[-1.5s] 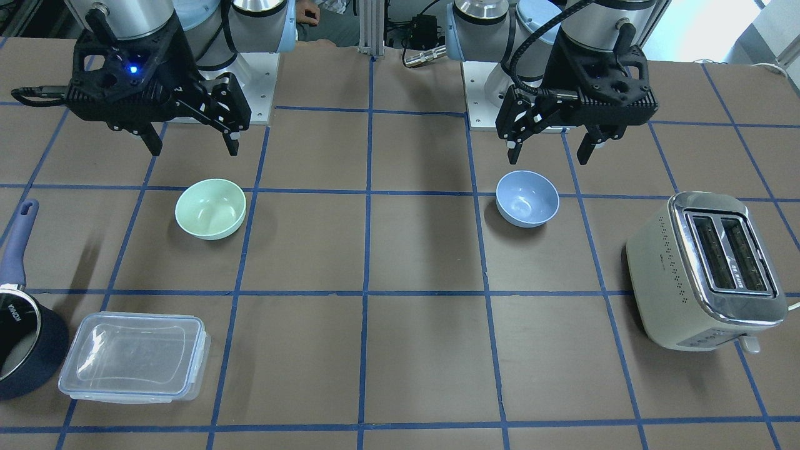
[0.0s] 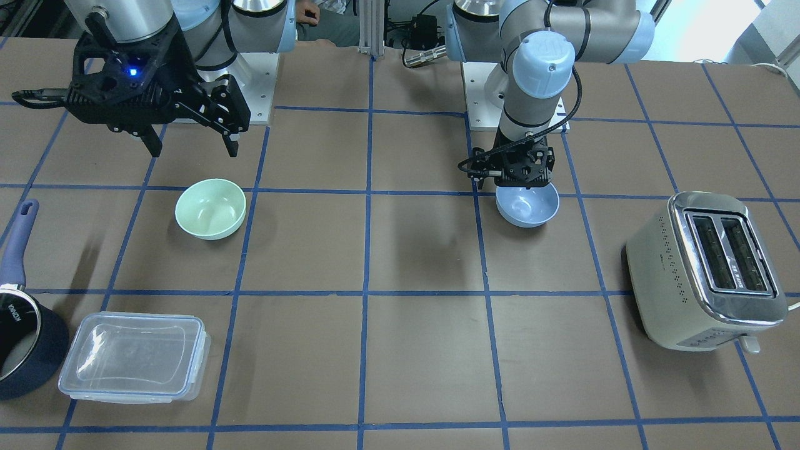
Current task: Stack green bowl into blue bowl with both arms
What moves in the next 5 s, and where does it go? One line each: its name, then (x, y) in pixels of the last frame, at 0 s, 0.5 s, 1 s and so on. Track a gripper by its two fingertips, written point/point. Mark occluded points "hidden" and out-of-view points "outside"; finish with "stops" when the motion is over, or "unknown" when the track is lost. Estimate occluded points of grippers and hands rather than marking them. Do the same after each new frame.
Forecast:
green bowl: (210, 209) (210, 209) (210, 209) (210, 209) (210, 209) (208, 210) (207, 211) (195, 219) (253, 240) (317, 262) (365, 280)
blue bowl: (526, 199) (526, 199) (528, 202) (529, 208) (463, 226) (423, 258) (383, 289) (370, 296) stops
robot's left gripper: (527, 185)/(483, 186) (515, 185)/(476, 187) (502, 194)/(484, 195) (497, 206)/(496, 206) (426, 221)/(424, 221) (375, 272)/(373, 272) (349, 287)/(346, 287) (376, 295)/(340, 294) (498, 263)/(438, 261) (572, 186)/(508, 180) (573, 199)/(509, 194)
robot's right gripper: (232, 153)/(163, 153) (209, 162)/(142, 162) (178, 181)/(120, 181) (180, 201)/(128, 200) (199, 213)/(153, 212) (196, 213)/(161, 211) (182, 214)/(178, 214) (167, 220)/(165, 220) (184, 242)/(181, 242) (287, 275)/(284, 275) (334, 273)/(331, 273)

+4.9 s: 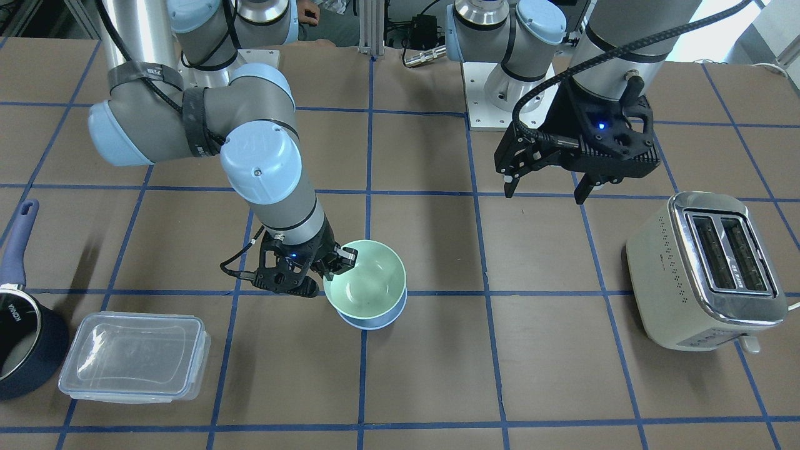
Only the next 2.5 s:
robot's left gripper: (574, 199)/(510, 194) (572, 188)/(510, 184) stops
robot's right gripper: (329, 274)/(327, 274) (338, 273)/(336, 273) (346, 280)/(323, 277) (332, 255)/(279, 247) (296, 183)/(235, 181) (224, 155)/(159, 155)

